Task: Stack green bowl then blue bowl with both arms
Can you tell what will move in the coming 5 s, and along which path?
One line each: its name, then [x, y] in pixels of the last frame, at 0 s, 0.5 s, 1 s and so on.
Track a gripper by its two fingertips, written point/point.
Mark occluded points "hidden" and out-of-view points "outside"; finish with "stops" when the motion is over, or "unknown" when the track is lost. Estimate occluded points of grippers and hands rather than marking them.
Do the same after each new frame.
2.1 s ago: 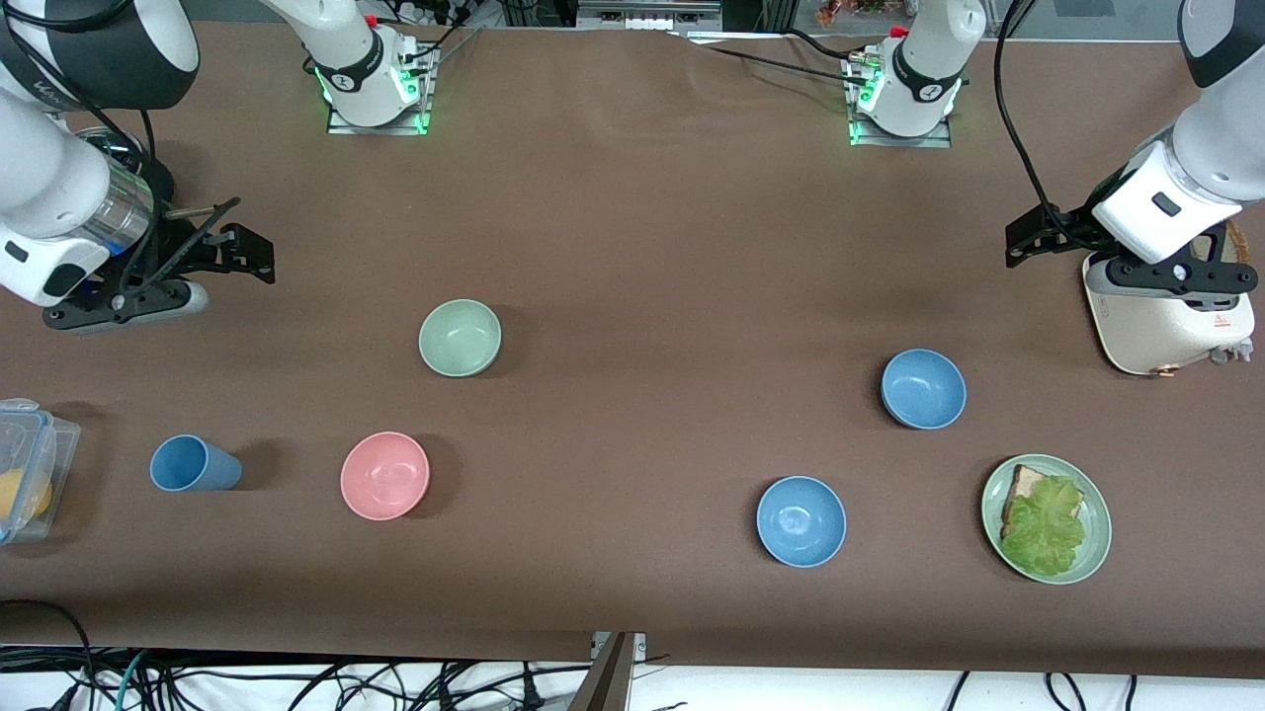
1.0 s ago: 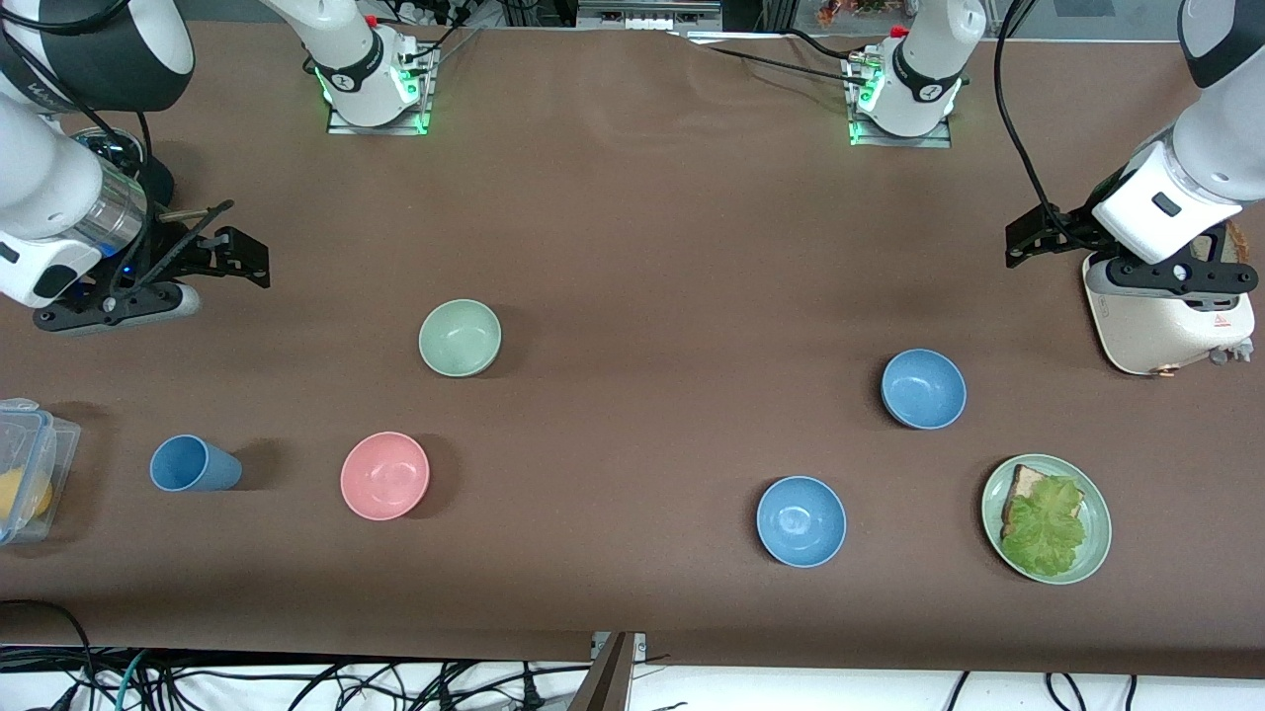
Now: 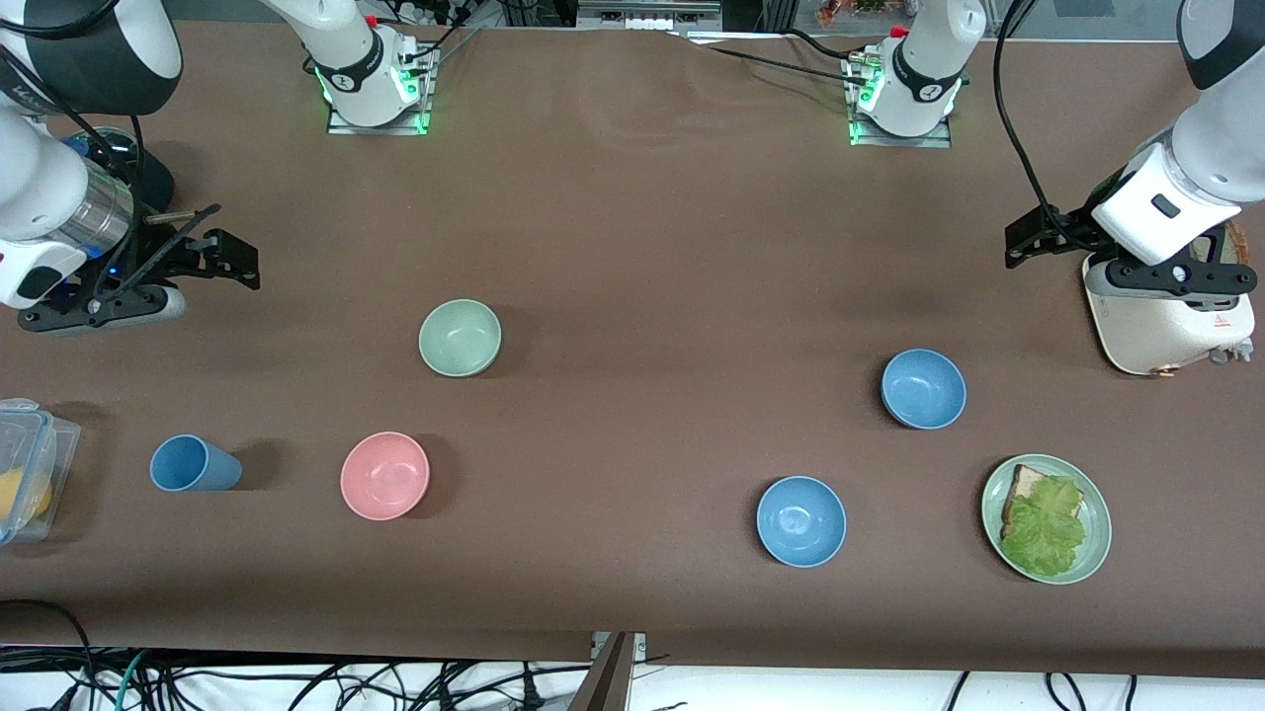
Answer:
green bowl: [461, 338] [461, 338] [461, 338] [461, 338] [461, 338] [461, 338] [463, 338] [490, 337] [561, 337] [662, 343] [676, 353]
robot's right gripper: [180, 295]/[254, 283] [186, 296]/[260, 283] [209, 299]/[282, 282] [219, 298]/[289, 282] [305, 328]/[363, 316] [376, 345]/[427, 335] [400, 345]/[440, 338] [448, 338]/[452, 338] [532, 338]/[535, 338] [634, 335]/[637, 336] [638, 341]/[652, 345]

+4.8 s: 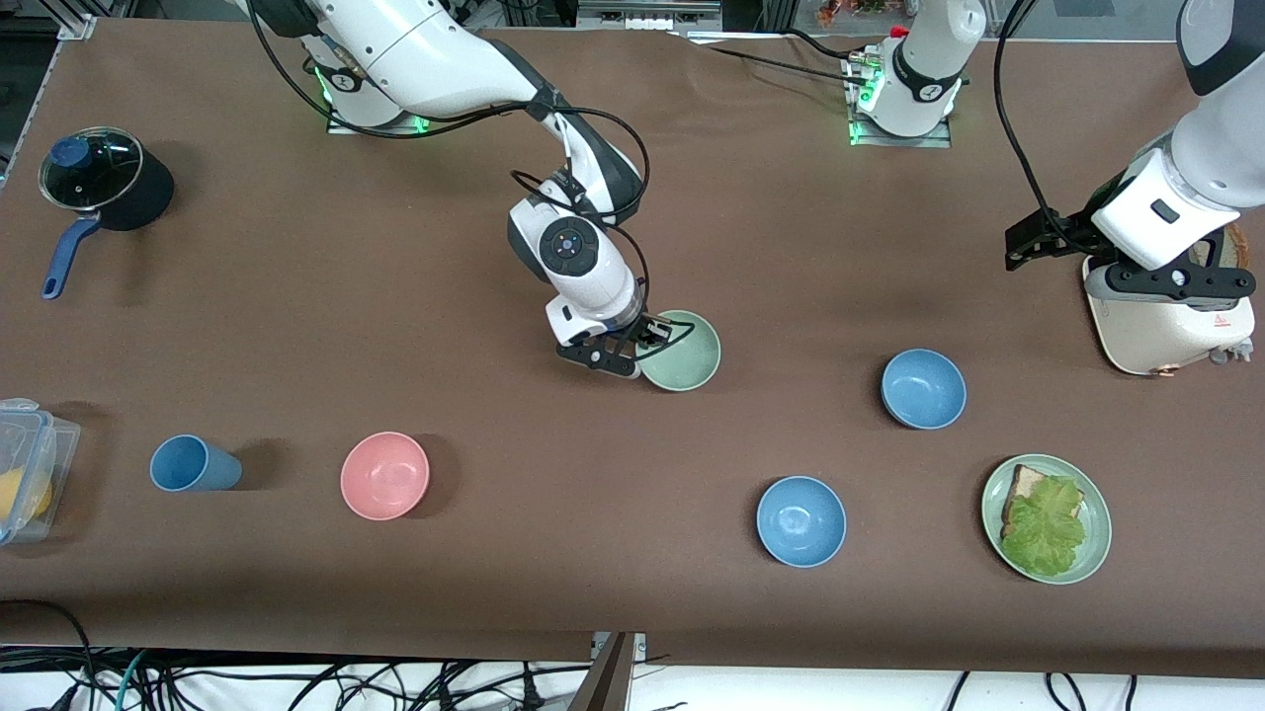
blue bowl: [923, 389] [923, 389] [923, 389] [923, 389] [924, 388] [926, 383] [923, 378] [851, 357] [742, 347] [669, 348] [674, 354]
robot's left gripper: [1011, 262]/[1087, 266] [1011, 262]/[1086, 267] [1006, 282]/[1079, 286] [993, 350]/[1057, 352] [950, 388]/[1000, 397] [950, 390]/[971, 396] [961, 394]/[964, 394] [911, 368]/[914, 369] [755, 349]/[758, 350] [709, 357]/[711, 358] [702, 357]/[722, 363]
robot's right gripper: [643, 342]/[646, 343] [618, 347]/[652, 356] [447, 374]/[506, 385] [291, 307]/[355, 313] [259, 293]/[325, 298] [220, 303]/[288, 302] [192, 306]/[262, 306] [146, 279]/[222, 273] [161, 264]/[234, 258] stops

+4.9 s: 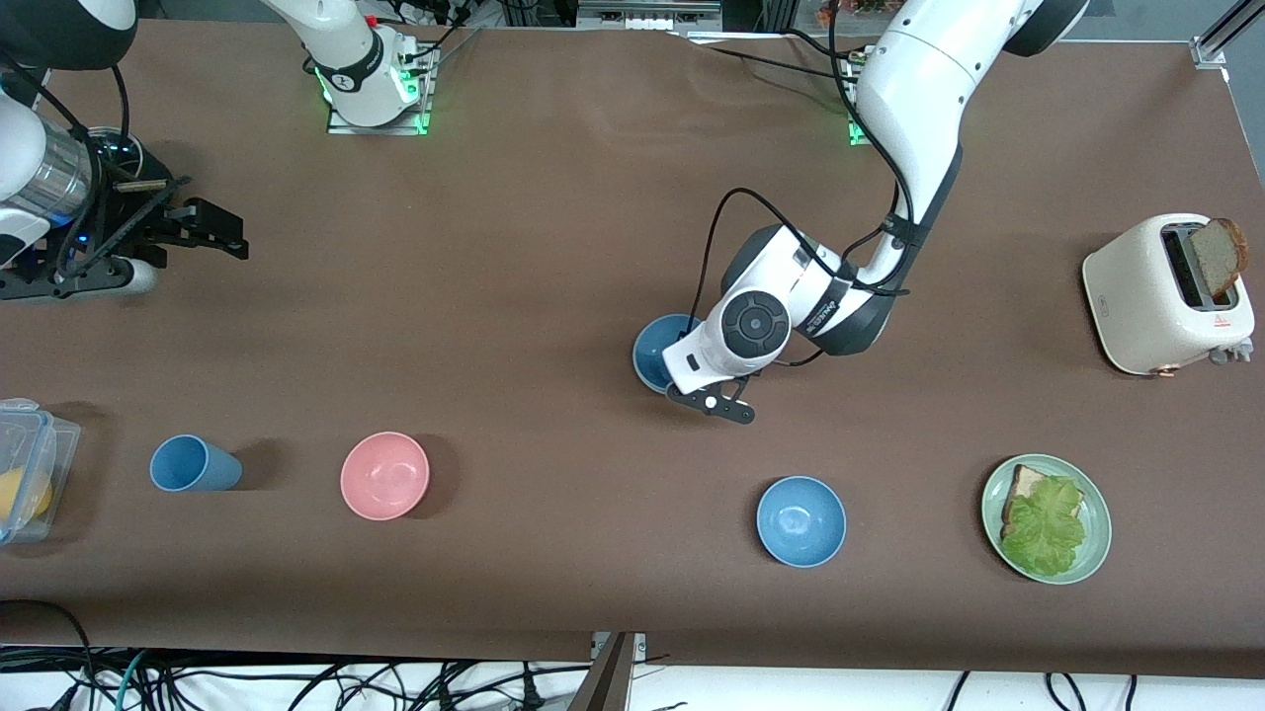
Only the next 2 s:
robot's left gripper: [707, 356]/[716, 359] [717, 350]/[766, 363] [897, 322]/[968, 331] [1001, 255]/[1077, 266] [1025, 253]/[1099, 259]

